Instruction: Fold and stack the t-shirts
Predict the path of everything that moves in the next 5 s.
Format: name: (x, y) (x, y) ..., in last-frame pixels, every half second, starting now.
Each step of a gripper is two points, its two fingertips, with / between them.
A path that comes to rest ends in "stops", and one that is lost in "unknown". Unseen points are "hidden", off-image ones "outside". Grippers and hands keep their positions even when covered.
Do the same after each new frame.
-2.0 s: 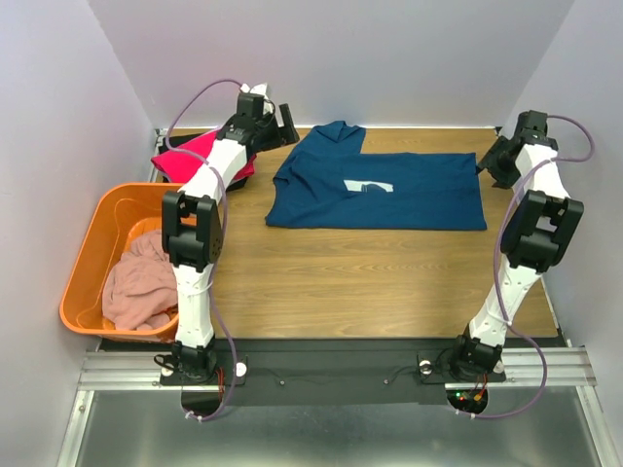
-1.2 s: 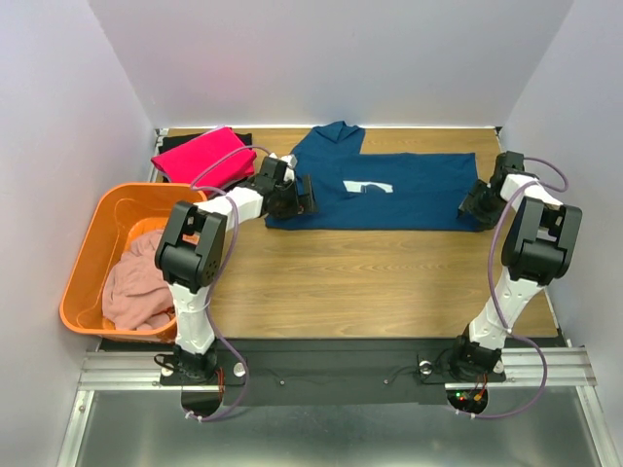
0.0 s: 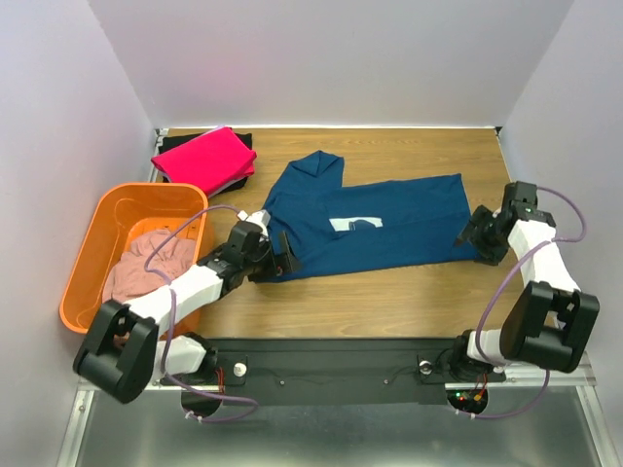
dark blue t-shirt: (363, 226) (363, 226) (363, 226) (365, 228) (373, 235) stops
robot's left gripper: (273, 271)/(300, 265) (286, 225)/(315, 220) (304, 227)/(332, 224) (311, 232)/(337, 231) (321, 241)/(347, 242) (327, 180)/(358, 180) (325, 222)/(341, 224) (328, 218)/(342, 220) (332, 218)/(338, 219) (336, 215)/(337, 215) (340, 214)/(341, 214)
robot's right gripper: (454, 243)/(473, 258) (450, 221)/(469, 234) (431, 217)/(449, 228) (432, 224)/(451, 233) (443, 240)/(464, 251) (440, 226)/(461, 238) (436, 230)/(456, 242) (433, 236)/(453, 248) stops

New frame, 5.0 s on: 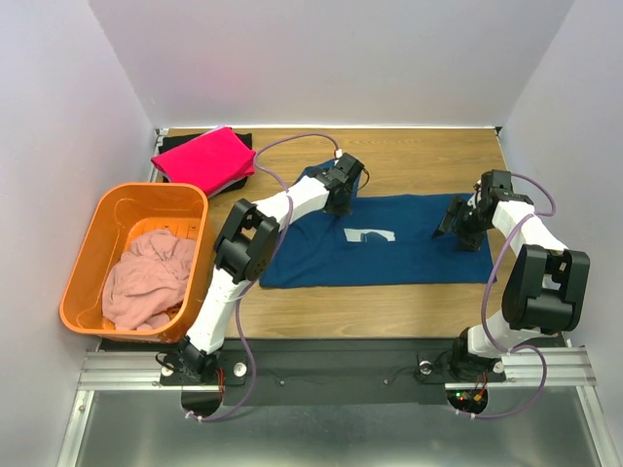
robot's left gripper: (340, 214)/(341, 214) (330, 209)/(357, 214) (330, 200)/(360, 204) (327, 211)/(355, 215) (328, 183)/(357, 184) (308, 167)/(332, 165) (321, 164)/(343, 164) (323, 171)/(344, 172) (329, 170)/(337, 171) (328, 166)/(330, 166) (311, 153)/(316, 152)
robot's right gripper: (432, 236)/(451, 248) (432, 236)/(451, 248) (433, 221)/(452, 233) (437, 228)/(455, 237) (438, 234)/(457, 244) (444, 204)/(463, 215) (440, 218)/(459, 229) (440, 217)/(459, 229) (439, 217)/(458, 228) (442, 213)/(461, 224) (451, 201)/(470, 213)

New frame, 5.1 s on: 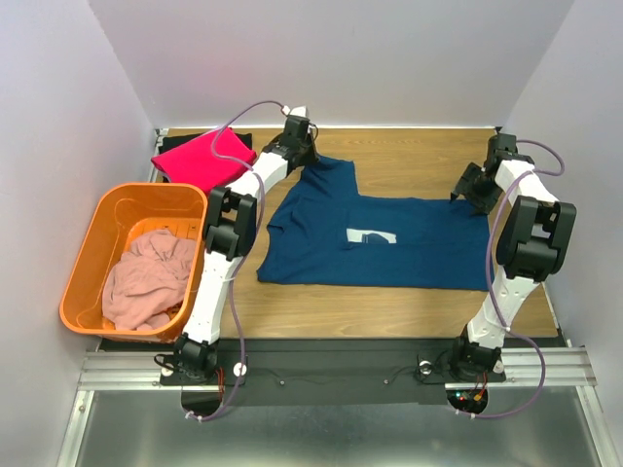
dark blue t-shirt: (371, 235) (371, 235) (371, 235) (371, 235) (371, 235) (371, 235) (371, 235) (371, 235) (370, 236) (371, 241) (374, 248)
robot's left gripper: (311, 158)/(318, 157) (303, 162)/(321, 158) (304, 151)/(320, 148) (300, 158)/(316, 154) (307, 157)/(316, 155) (319, 158)/(319, 158) (321, 158)/(321, 158) (320, 160)/(320, 160) (314, 151)/(314, 151) (305, 177)/(305, 177) (297, 208)/(297, 208)
robot's right gripper: (452, 201)/(470, 213) (457, 202)/(476, 214) (458, 201)/(476, 214) (457, 201)/(475, 214) (466, 202)/(483, 217) (478, 191)/(494, 205) (478, 200)/(487, 208) (482, 205)/(482, 205) (485, 209)/(485, 209) (482, 227)/(482, 227) (487, 225)/(487, 225)

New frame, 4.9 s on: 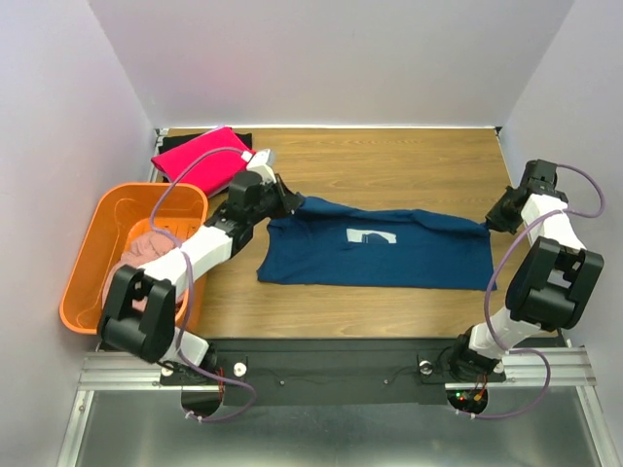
dark blue t-shirt: (374, 246) (374, 253) (373, 253) (373, 253) (373, 253) (373, 253) (373, 253) (373, 253) (373, 254) (373, 256) (375, 261)
robot's left gripper: (300, 200)/(300, 200) (297, 231)/(297, 231) (266, 245)/(291, 239) (295, 194)/(325, 191) (298, 205)/(327, 205) (297, 218)/(326, 216) (295, 224)/(323, 220) (304, 223)/(327, 221) (319, 226)/(319, 226) (330, 246)/(330, 246) (350, 281)/(351, 281)
robot's right gripper: (486, 225)/(486, 225) (486, 237)/(486, 237) (494, 243)/(500, 248) (501, 211)/(515, 223) (411, 214)/(425, 220) (397, 227)/(411, 231) (399, 251)/(413, 255) (399, 252)/(412, 256) (399, 249)/(413, 253) (401, 248)/(415, 252) (403, 252)/(417, 256)

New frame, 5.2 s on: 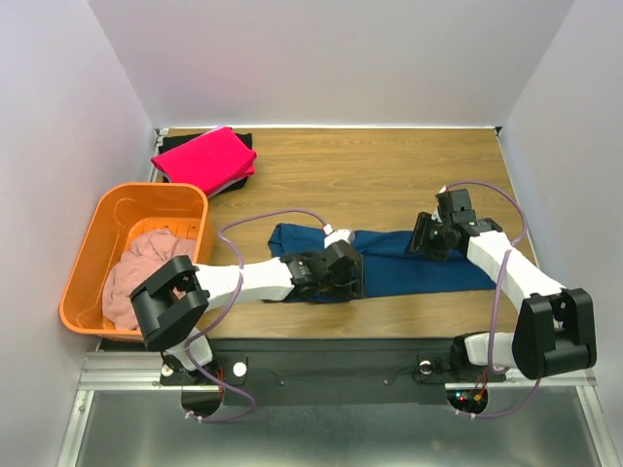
dark blue t-shirt: (376, 264) (376, 264) (374, 260) (374, 250) (375, 238) (375, 232) (373, 229) (371, 229) stops
robot's left gripper: (343, 292)/(367, 293) (316, 268)/(346, 261) (298, 258)/(327, 250) (295, 234)/(323, 226) (301, 198)/(329, 192) (300, 184)/(328, 179) (297, 219)/(324, 212) (302, 191)/(329, 185) (296, 173)/(321, 165) (296, 177)/(323, 170) (315, 202)/(343, 195)
robot's right gripper: (404, 251)/(418, 256) (405, 238)/(421, 242) (409, 247)/(425, 252) (422, 252)/(437, 258) (423, 247)/(439, 254) (423, 233)/(439, 239) (420, 246)/(435, 252) (408, 253)/(421, 260) (397, 281)/(411, 288) (406, 287)/(422, 294) (407, 279)/(423, 285)

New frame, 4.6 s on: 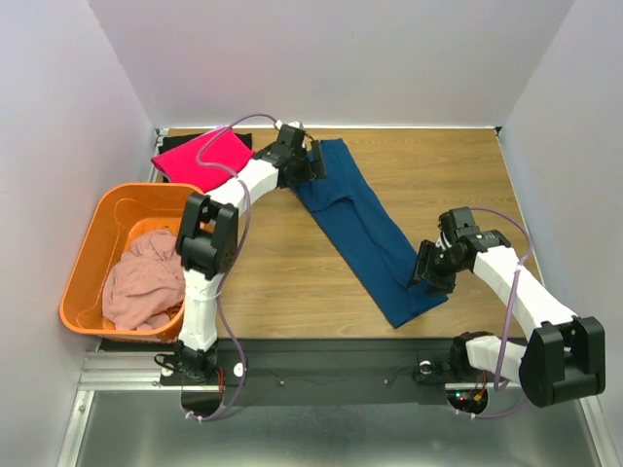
dark blue t-shirt: (366, 231) (366, 231) (366, 230) (356, 222) (334, 214) stops
robot's left gripper: (299, 183)/(326, 176) (316, 205)/(343, 198) (318, 201)/(344, 193) (314, 183)/(339, 173) (305, 172)/(329, 163) (297, 158)/(325, 154) (295, 263)/(325, 259) (297, 287)/(327, 280) (300, 305)/(327, 300) (316, 304)/(322, 303) (322, 303)/(324, 303)
robot's right gripper: (406, 285)/(423, 292) (406, 278)/(423, 284) (398, 286)/(415, 291) (371, 287)/(388, 289) (340, 285)/(357, 285) (341, 272)/(362, 273) (370, 295)/(390, 297) (369, 297)/(387, 299) (366, 296)/(382, 298) (374, 299)/(380, 300) (380, 297)/(387, 298)

